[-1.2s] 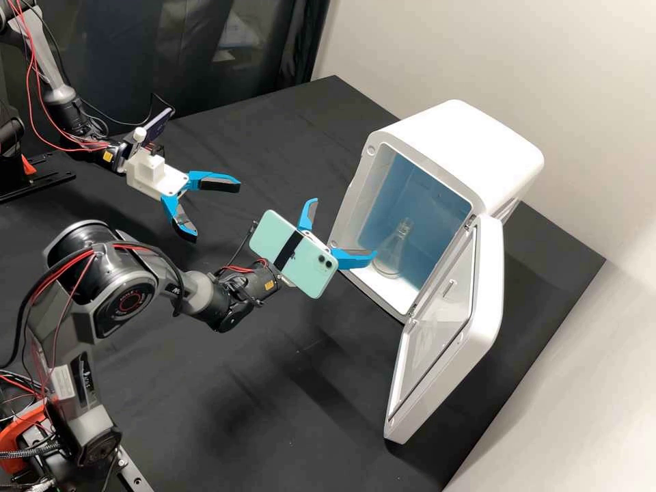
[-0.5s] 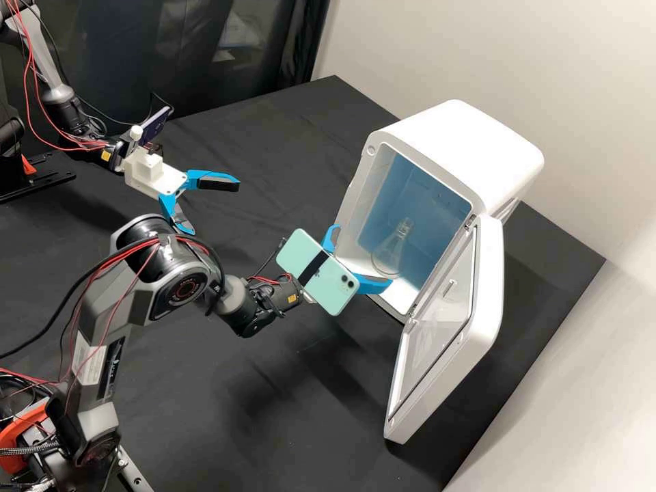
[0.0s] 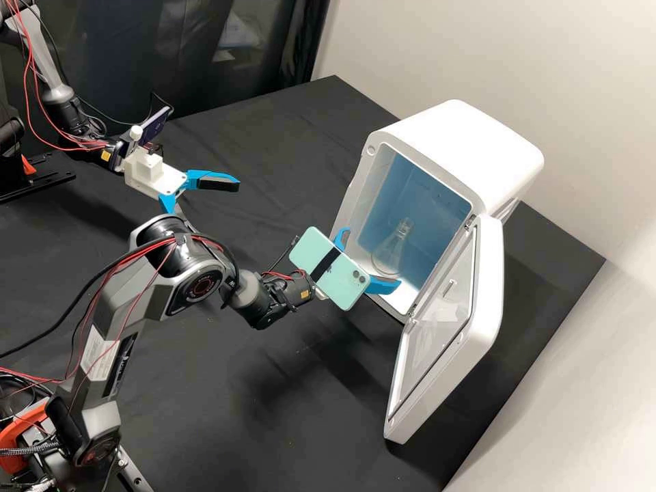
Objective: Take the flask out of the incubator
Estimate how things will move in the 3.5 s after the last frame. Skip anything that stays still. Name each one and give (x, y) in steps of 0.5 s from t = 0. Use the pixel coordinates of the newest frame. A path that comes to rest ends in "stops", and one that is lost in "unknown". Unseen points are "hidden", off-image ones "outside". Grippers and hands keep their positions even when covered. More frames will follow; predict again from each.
robot's right gripper: (372, 277) (380, 267) (393, 268) (406, 263) (407, 255) (409, 256) (408, 262) (411, 262)

